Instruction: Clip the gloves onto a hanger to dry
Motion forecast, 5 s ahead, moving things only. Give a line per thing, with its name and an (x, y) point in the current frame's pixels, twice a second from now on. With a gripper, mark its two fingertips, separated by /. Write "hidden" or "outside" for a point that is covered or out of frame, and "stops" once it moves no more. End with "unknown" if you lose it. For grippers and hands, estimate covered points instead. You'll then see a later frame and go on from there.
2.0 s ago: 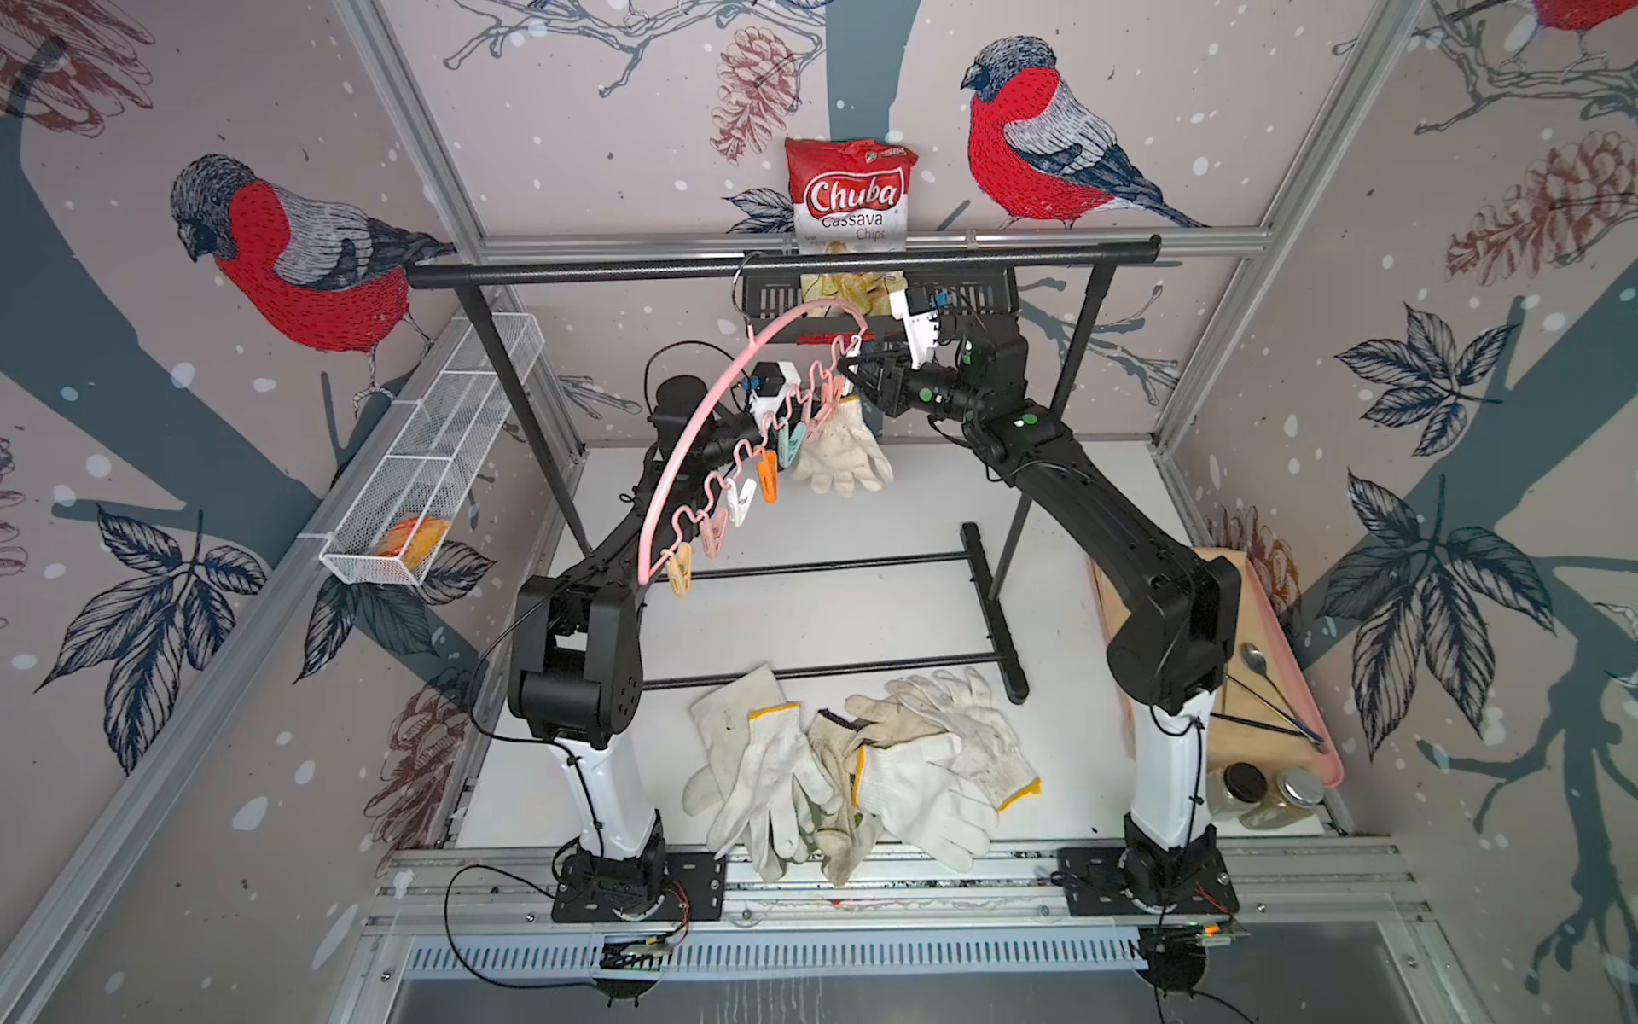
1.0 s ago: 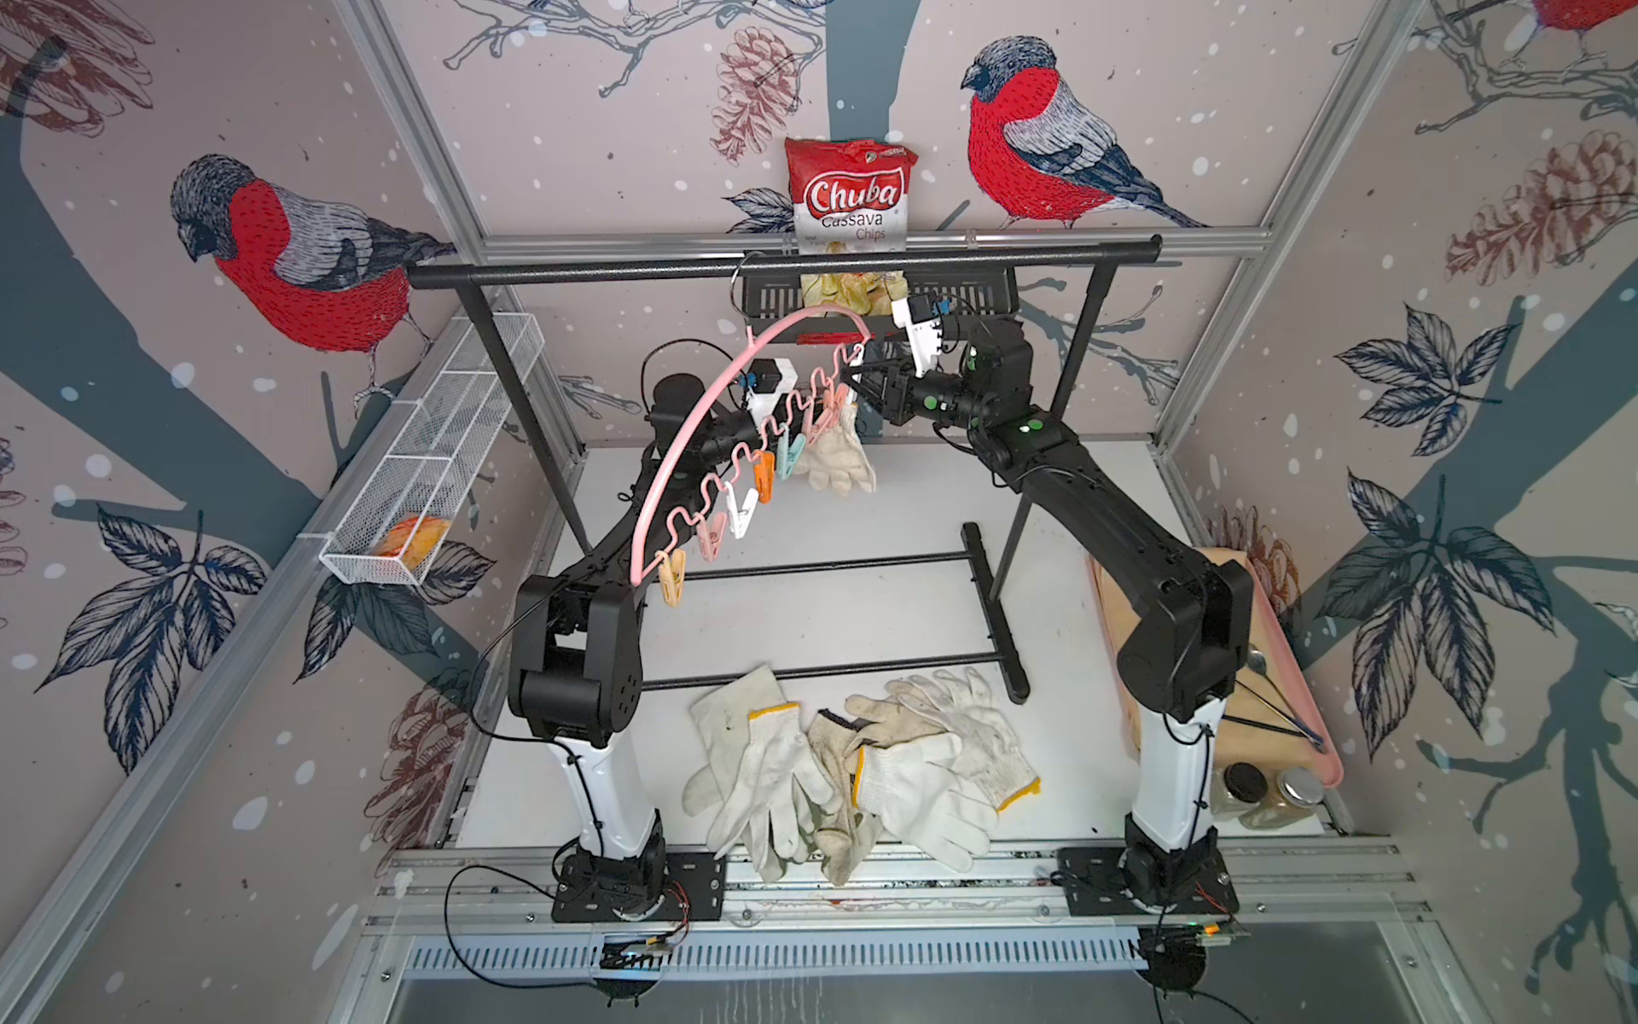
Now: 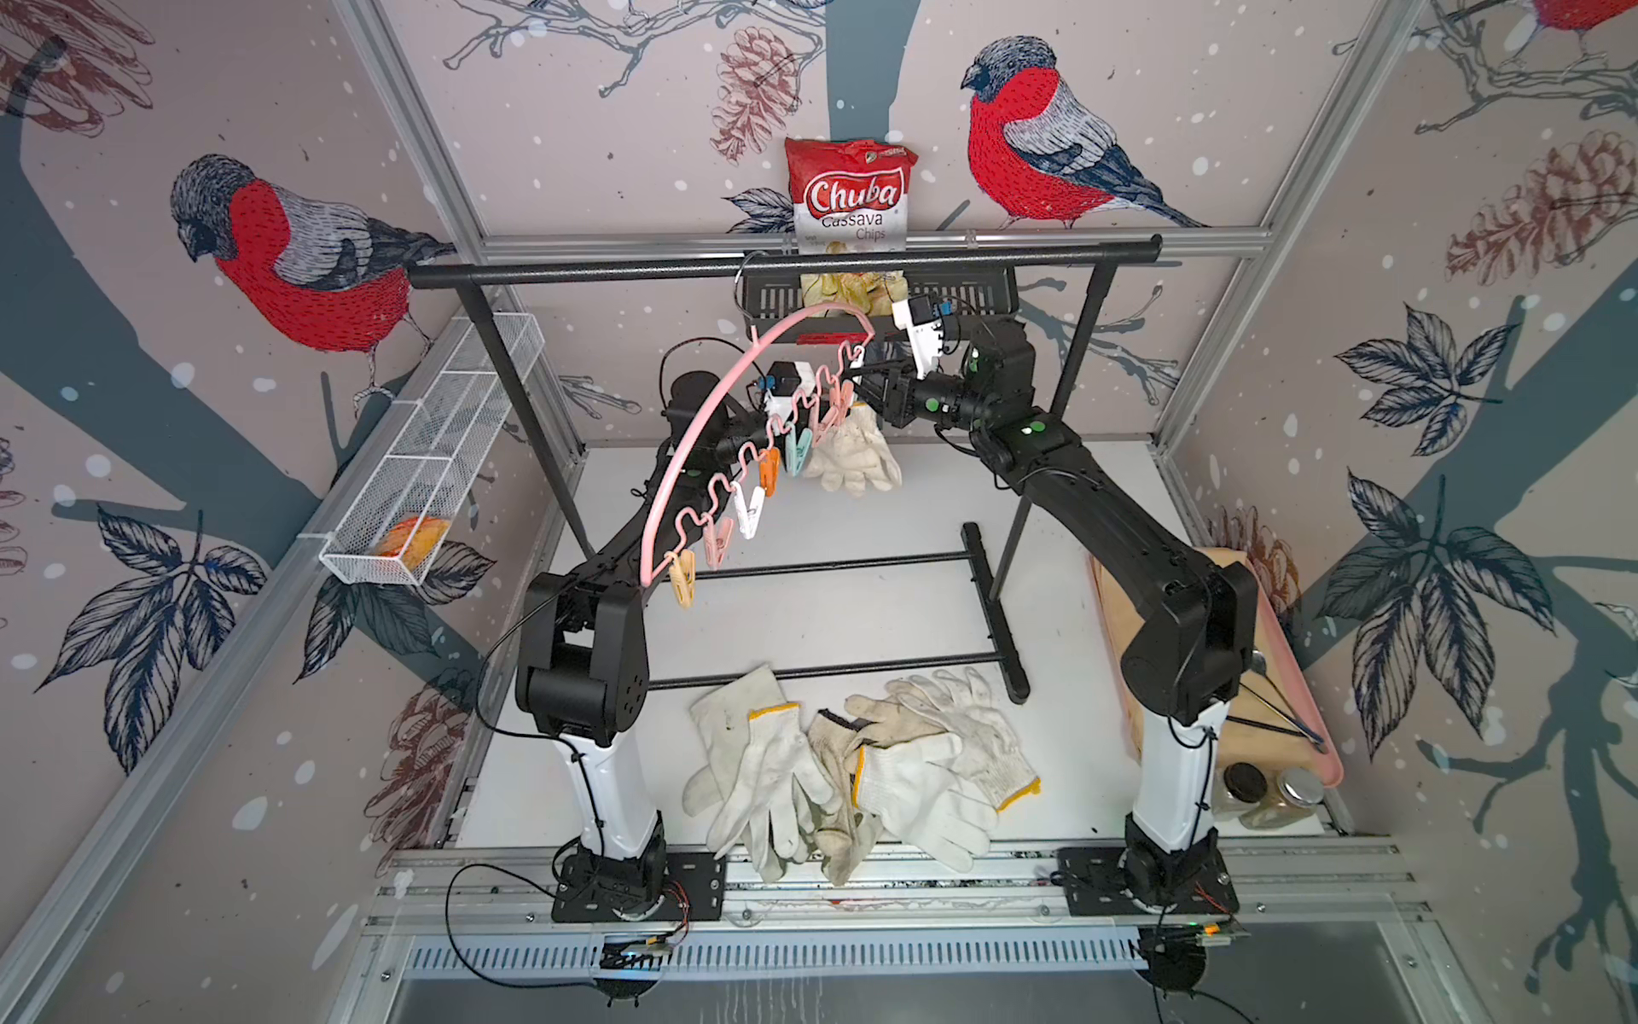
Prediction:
pink clip hanger: (755, 438) (755, 438) (753, 438) (756, 436) (751, 435) (739, 435) (749, 435) (743, 437) (765, 447) (769, 454) (792, 457)
cream glove with yellow cuff: (852, 448) (852, 448) (847, 443) (851, 448) (864, 454) (880, 455) (874, 464) (840, 447) (837, 450) (806, 437) (796, 436)
robot's left gripper: (847, 406)/(848, 408) (847, 404)/(848, 406) (844, 401)/(845, 403) (843, 399)/(844, 400) (842, 408)/(843, 409) (778, 380)/(808, 413) (725, 405)/(776, 435) (651, 454)/(708, 445) (587, 486)/(645, 467) (580, 499)/(640, 495) (615, 587)/(655, 558)
robot's right gripper: (843, 375)/(850, 372) (844, 379)/(851, 375) (845, 380)/(852, 376) (845, 381)/(853, 376) (842, 383)/(866, 371) (843, 388)/(880, 377) (849, 390)/(894, 380) (847, 395)/(900, 383) (884, 470)/(934, 459) (857, 618)/(895, 604) (800, 702)/(831, 685)

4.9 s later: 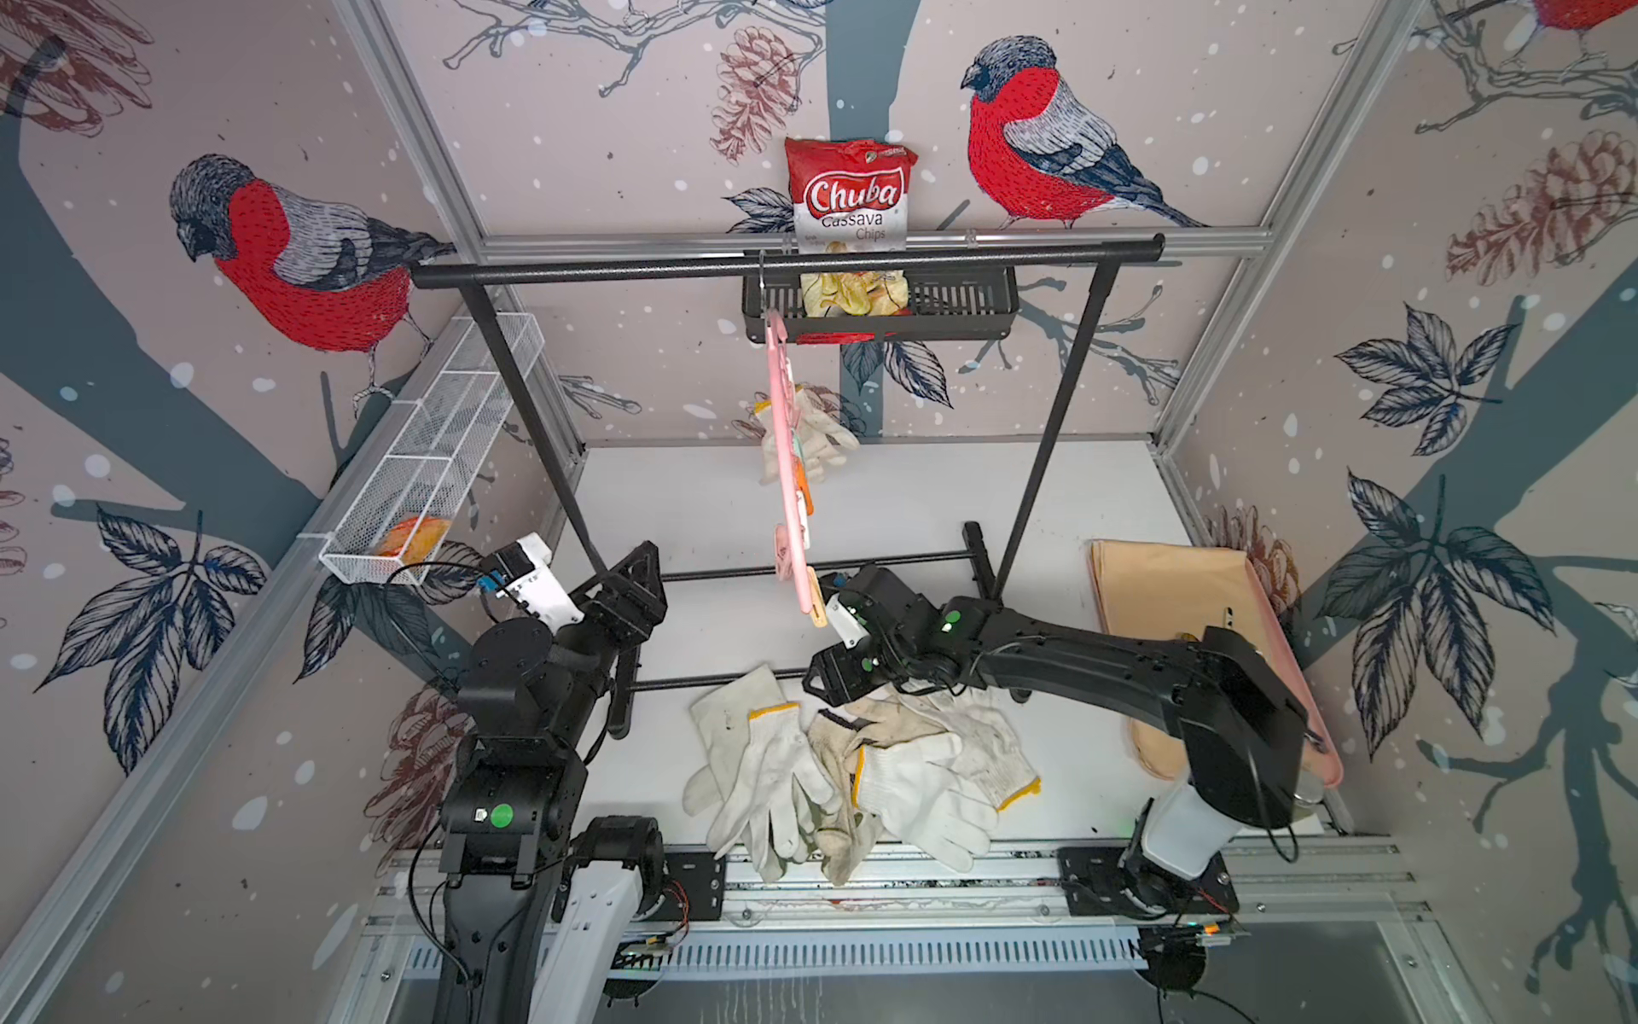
pink clip hanger: (793, 458) (786, 453) (811, 448) (804, 443) (822, 435) stops
cream glove with yellow cuff: (806, 433) (758, 448) (763, 453) (727, 453) (734, 468) (713, 471) stops
white glove with yellow cuff: (775, 781) (775, 781) (775, 781) (775, 776) (806, 732) (828, 717) (834, 716) (836, 712) (846, 697) (850, 688) (848, 674)
robot's left gripper: (609, 568)/(651, 543) (624, 615)/(660, 580) (625, 619)/(661, 585) (635, 609)/(665, 586) (675, 563)/(700, 553) (748, 589)/(772, 585) (799, 627)/(817, 636) (825, 623)/(835, 645) (828, 630)/(833, 660) (820, 619)/(829, 652) (823, 622)/(824, 625)
robot's right gripper: (806, 684)/(838, 669) (781, 724)/(810, 707) (785, 725)/(799, 718) (789, 713)/(790, 712) (833, 671)/(834, 670) (860, 651)/(861, 650) (872, 664)/(873, 663) (847, 666)/(848, 664) (852, 653)/(852, 652) (852, 646)/(853, 644) (856, 639)/(857, 637)

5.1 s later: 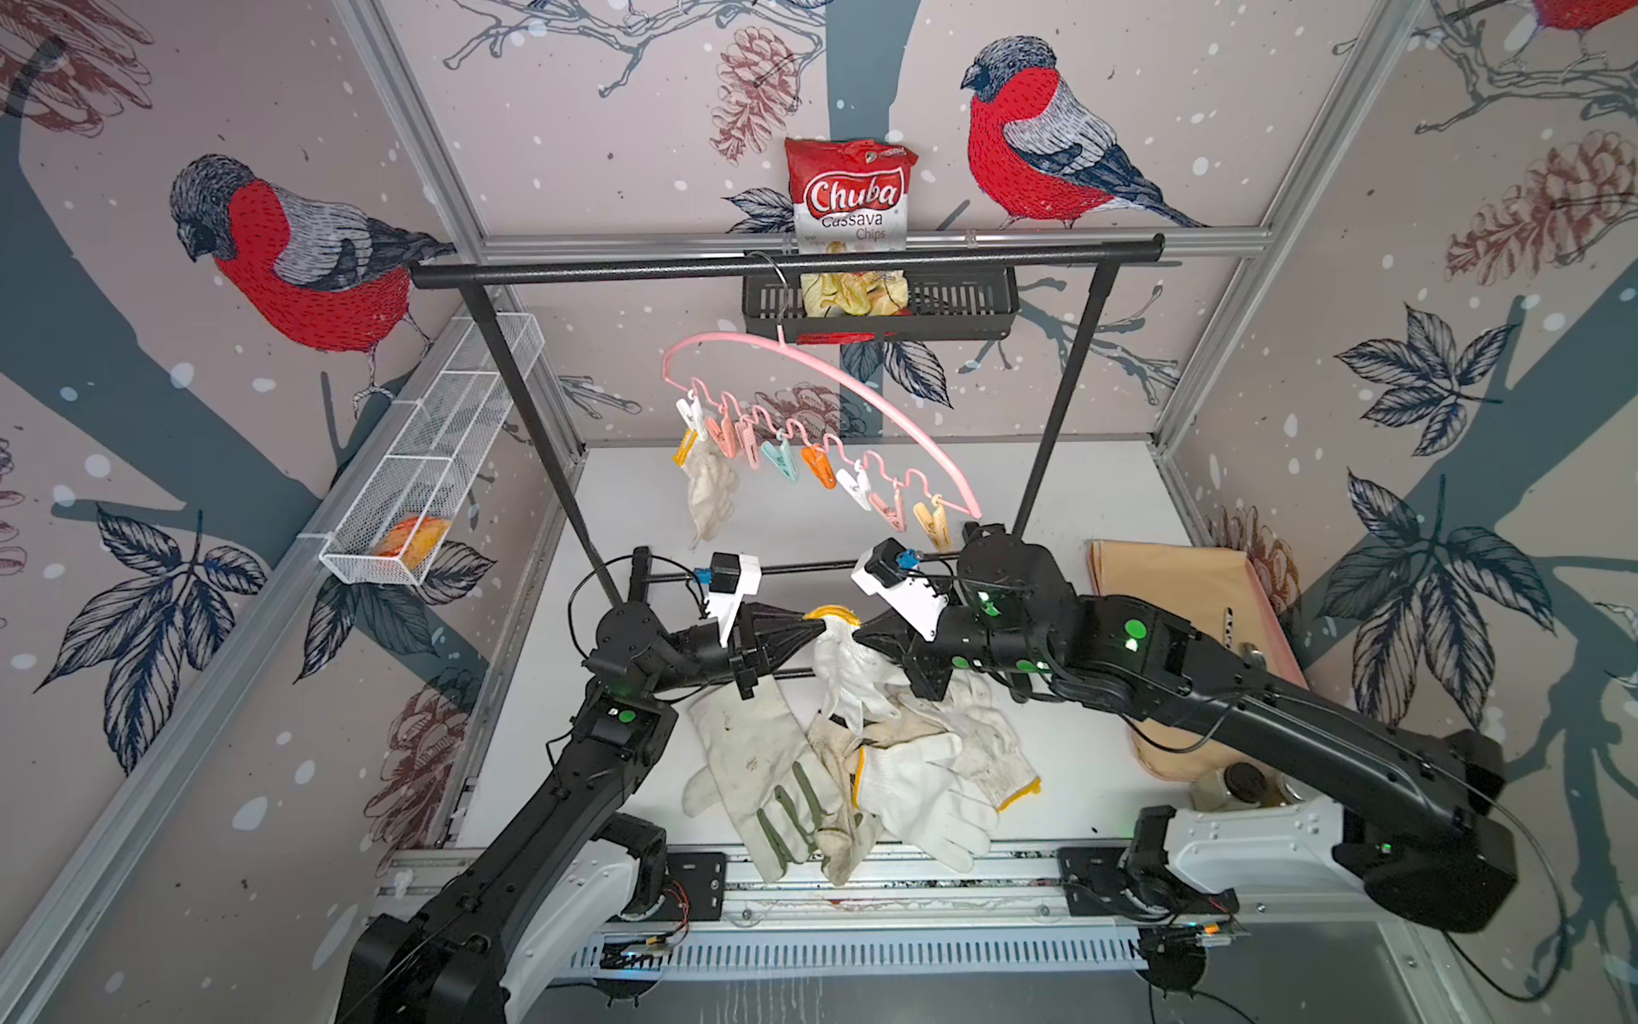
pink clip hanger: (822, 428) (819, 427) (819, 425) (819, 425) (822, 425) (916, 417) (944, 440) (904, 440) (904, 461) (865, 443) (875, 435)
cream glove with yellow cuff: (709, 481) (708, 481) (706, 481) (704, 482) (706, 484) (781, 461) (829, 489) (832, 420) (875, 463) (909, 430) (967, 461)
white glove with yellow cuff: (847, 671) (831, 653) (791, 608) (770, 594) (770, 594) (770, 589) (781, 550) (724, 532) (747, 520) (783, 502) (809, 458)
black drying rack: (796, 486) (796, 486) (796, 486) (797, 486) (801, 486) (904, 486) stops
robot's left gripper: (823, 621)/(824, 624) (817, 627)/(817, 629) (760, 579)/(762, 580) (750, 565)/(752, 566) (747, 568)/(749, 569) (750, 562)/(751, 563) (746, 523)/(748, 524) (706, 505)/(708, 504) (726, 488)/(728, 487) (766, 466)/(767, 466) (790, 425)/(791, 425)
robot's right gripper: (857, 637)/(858, 636) (864, 634)/(889, 600) (909, 626)/(936, 605) (949, 584)/(966, 583) (941, 568)/(952, 569) (1012, 560)/(1021, 563) (990, 511)/(1015, 517) (945, 447)/(966, 449) (918, 442)/(935, 441) (909, 445)/(930, 439) (945, 411)/(972, 407)

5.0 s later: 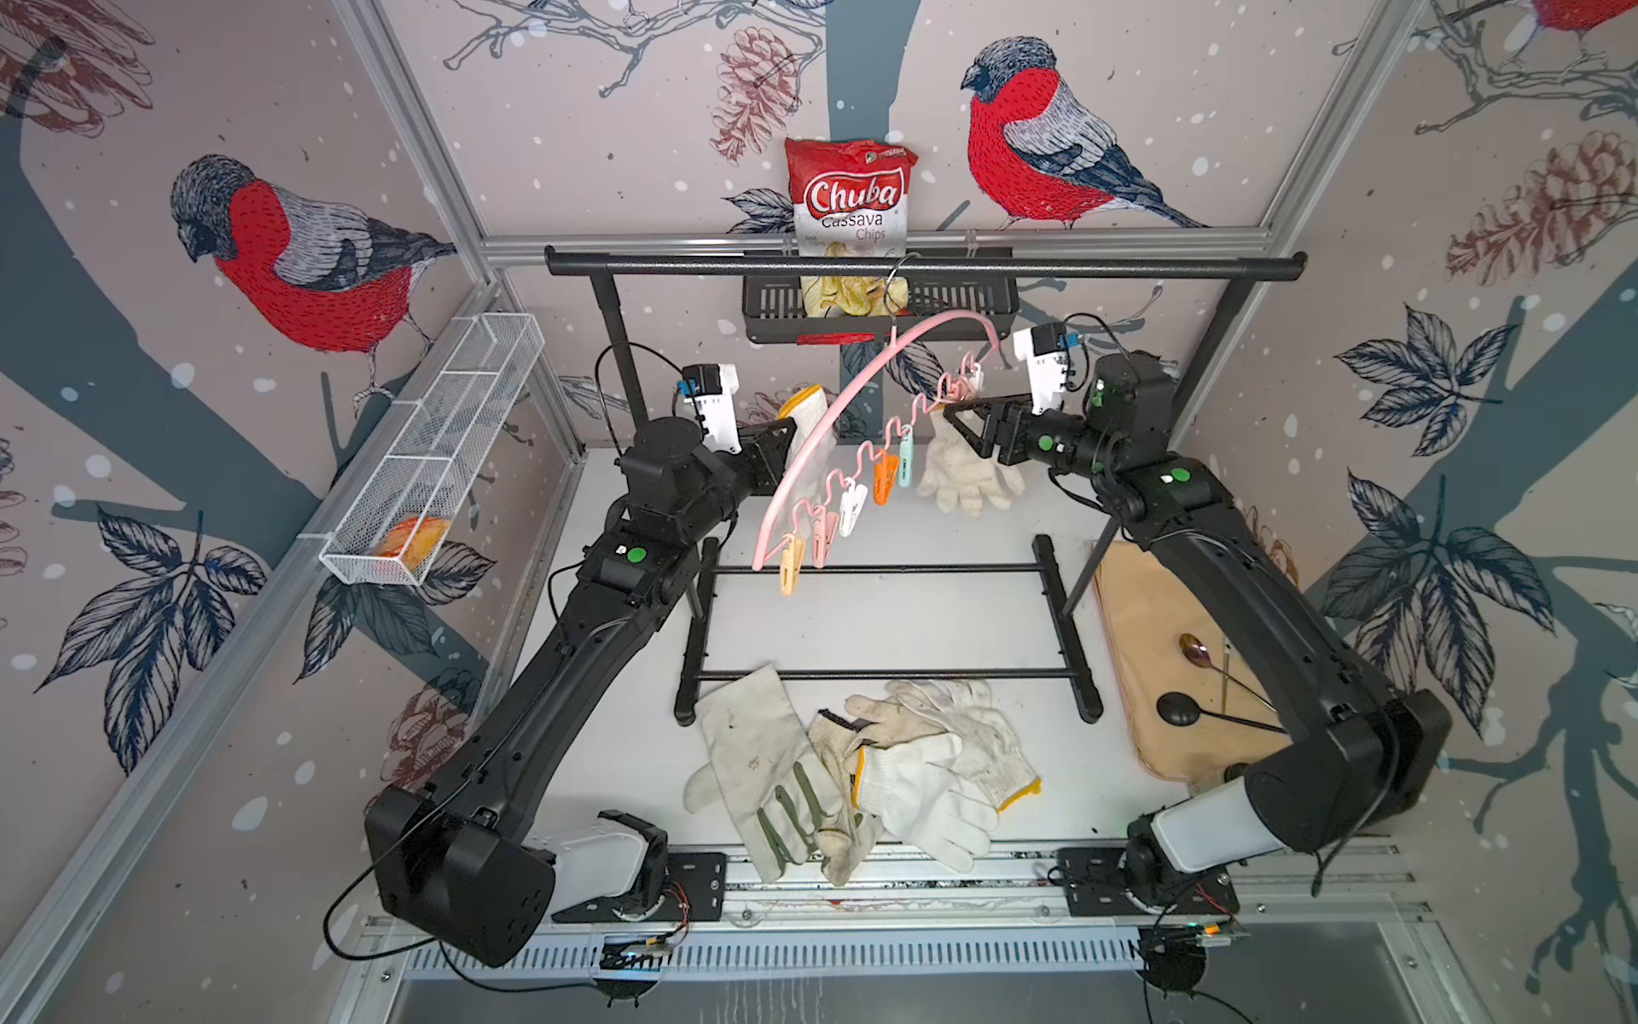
cream glove with yellow cuff: (967, 461) (960, 448) (932, 457) (934, 440) (924, 454) (921, 458) (928, 463) (938, 462) (942, 458) stops
white glove with yellow cuff: (809, 458) (839, 456) (856, 439) (878, 438) (890, 434) (889, 433) (886, 433) (888, 442) (896, 458) (896, 507) (911, 504)
robot's left gripper: (790, 425)/(791, 425) (822, 419)/(824, 419) (839, 407)/(841, 407) (860, 398)/(862, 398) (874, 392)/(875, 392) (876, 392)/(877, 392) (876, 392)/(878, 392) (876, 396)/(878, 396) (876, 418)/(877, 418) (896, 464)/(897, 465) (907, 471)/(908, 472)
robot's right gripper: (945, 411)/(972, 407) (945, 418)/(970, 417) (942, 446)/(968, 445) (947, 413)/(969, 414) (932, 407)/(953, 407) (908, 408)/(929, 407) (900, 405)/(920, 404) (913, 403)/(926, 403) stops

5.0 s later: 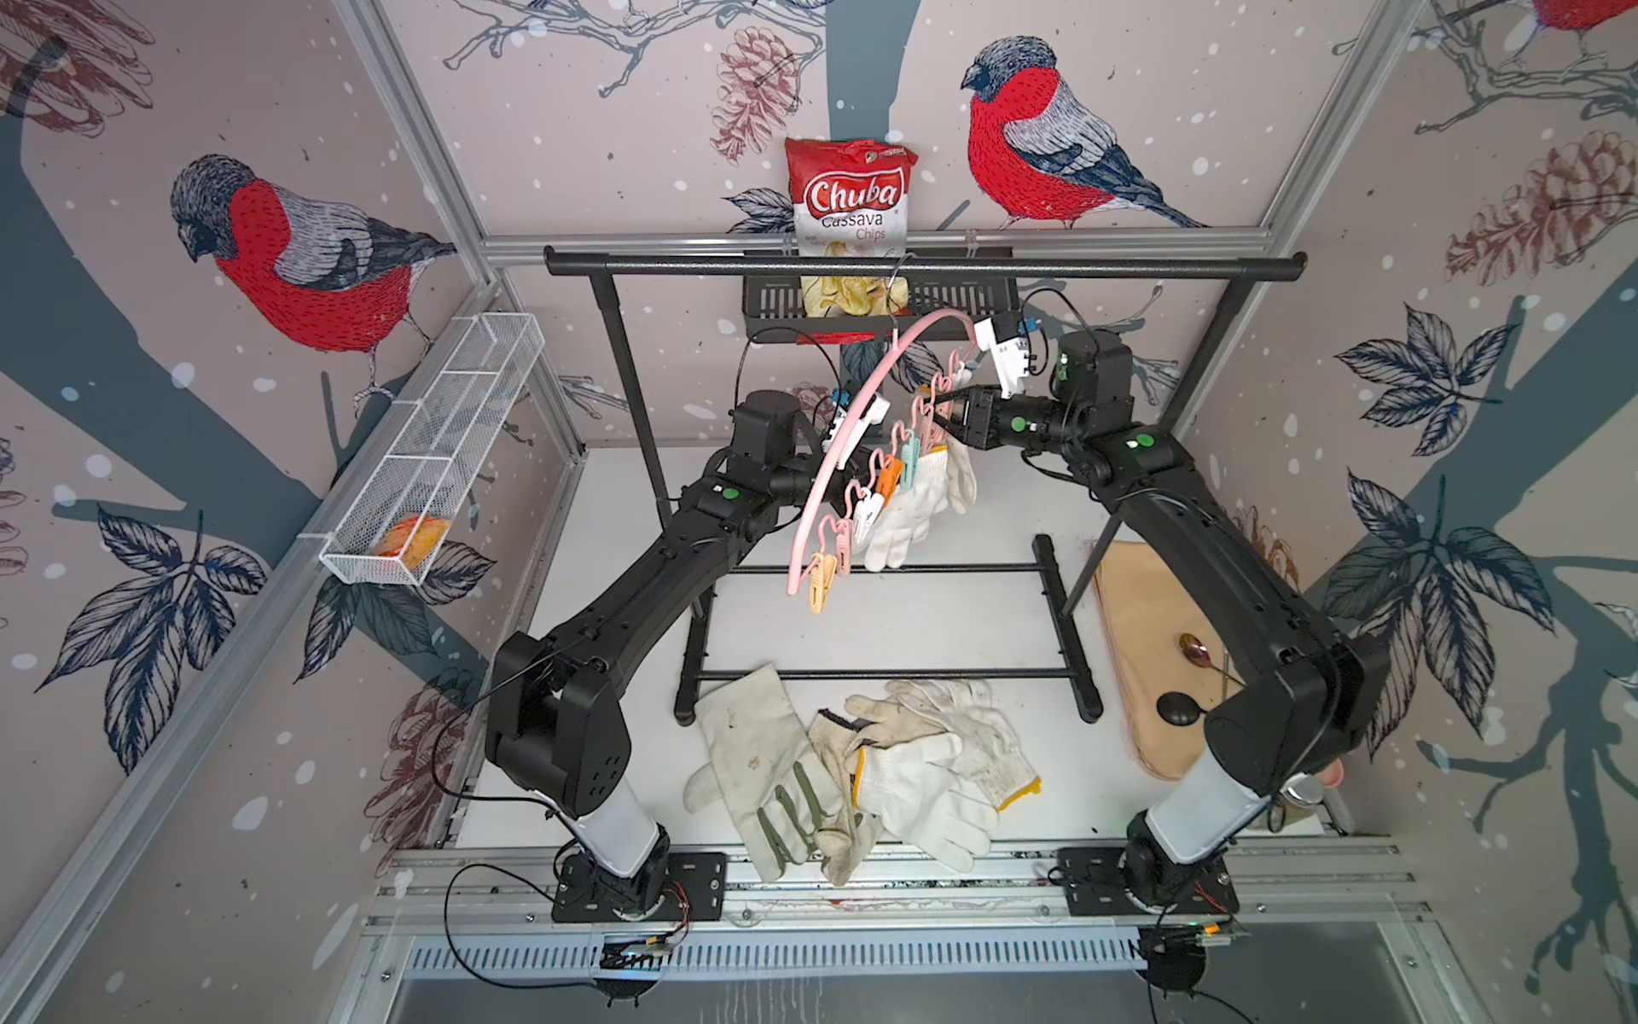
white glove with yellow cuff: (911, 504) (924, 499) (930, 490) (933, 489) (935, 495) (932, 488) (934, 484) (934, 479) (932, 483) (936, 488) (914, 479)
robot's left gripper: (907, 471)/(908, 472) (921, 463)/(922, 465) (915, 446)/(916, 448) (925, 445)/(925, 447) (928, 459)/(928, 461) (932, 446)/(932, 447) (932, 441)/(933, 442) (933, 435)/(934, 436) (932, 439)/(932, 441) (933, 440)/(934, 441) (910, 434)/(915, 441)

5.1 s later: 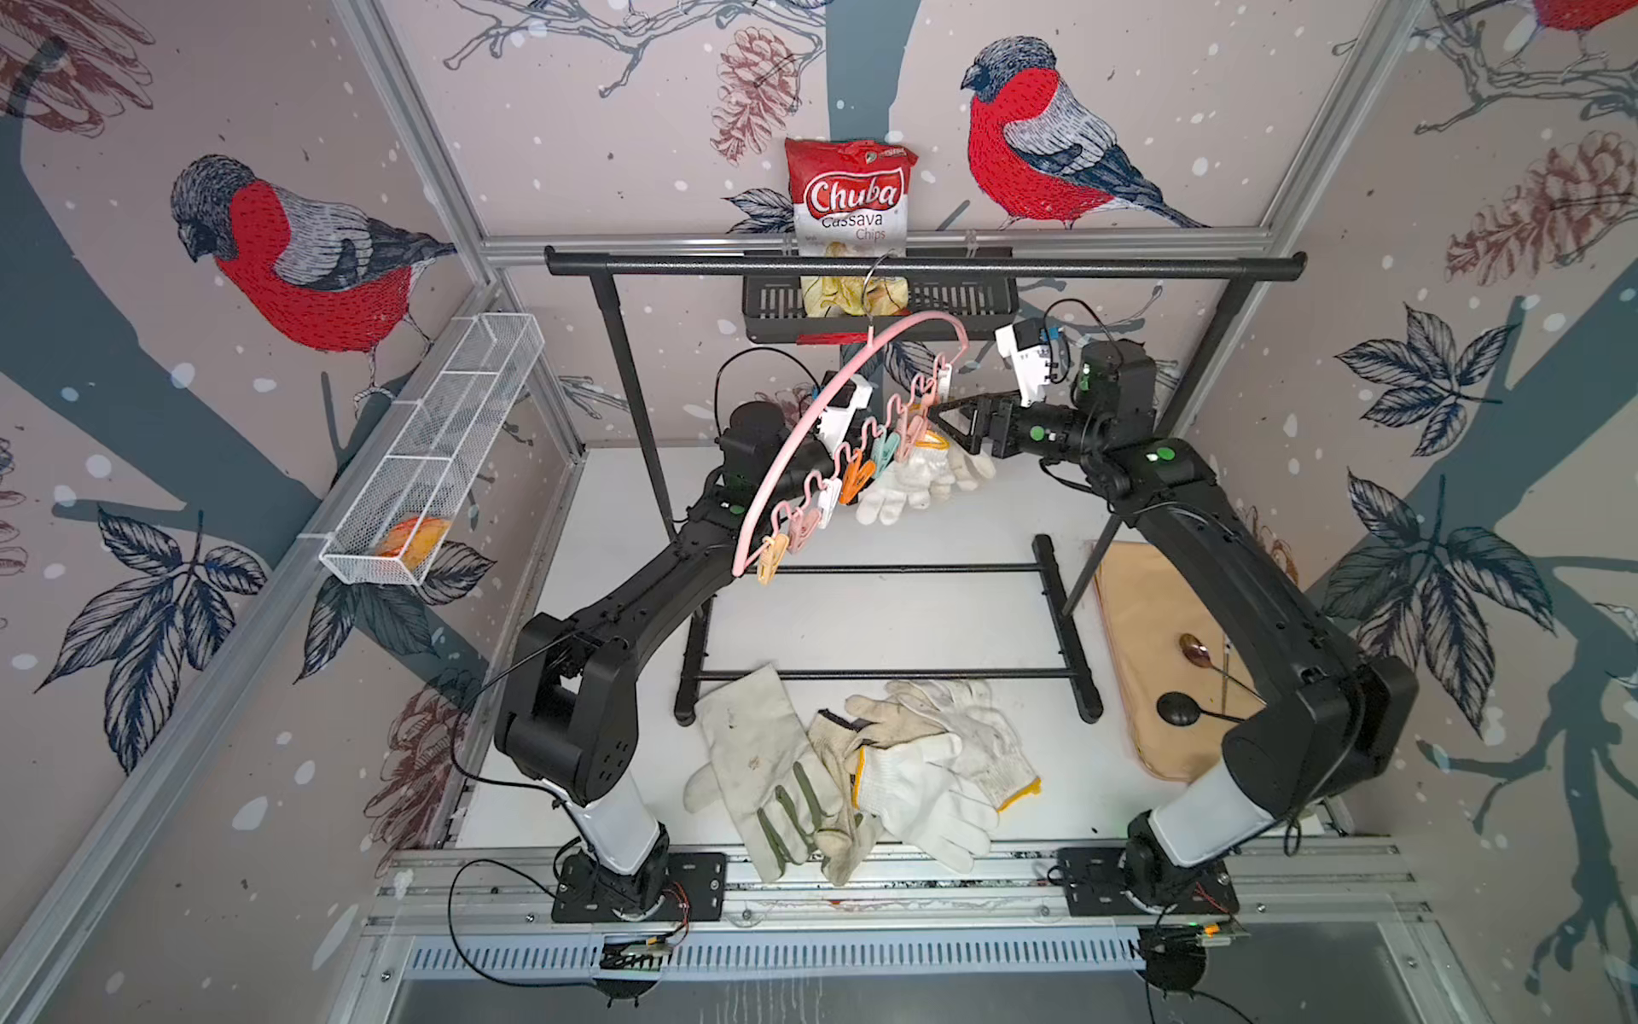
pink clip hanger: (850, 435) (845, 447) (881, 457) (909, 445) (884, 451) (886, 433) (889, 414) (867, 421) (847, 429) (835, 436) (829, 440)
cream glove with yellow cuff: (955, 448) (916, 451) (876, 462) (815, 467) (822, 454) (925, 444) (1011, 437) (947, 432) (907, 426) (937, 439) (934, 468)
white glove with yellow cuff: (909, 476) (881, 472) (855, 477) (817, 484) (822, 476) (905, 467) (972, 460) (918, 456) (885, 448) (909, 458) (901, 497)
robot's left gripper: (902, 433)/(909, 441) (844, 421)/(858, 432) (776, 416)/(799, 426) (754, 458)/(772, 466) (698, 528)/(719, 527) (664, 579)/(685, 568) (664, 572)/(687, 560) (663, 568)/(687, 557) (667, 576)/(690, 564) stops
robot's right gripper: (930, 411)/(960, 407) (936, 419)/(967, 414) (940, 448)/(969, 442) (928, 570)/(956, 565) (859, 688)/(888, 675) (789, 702)/(814, 680) (780, 708)/(799, 688) (779, 695)/(798, 675) (799, 625)/(820, 610) (802, 652)/(825, 633) (797, 673)/(822, 650)

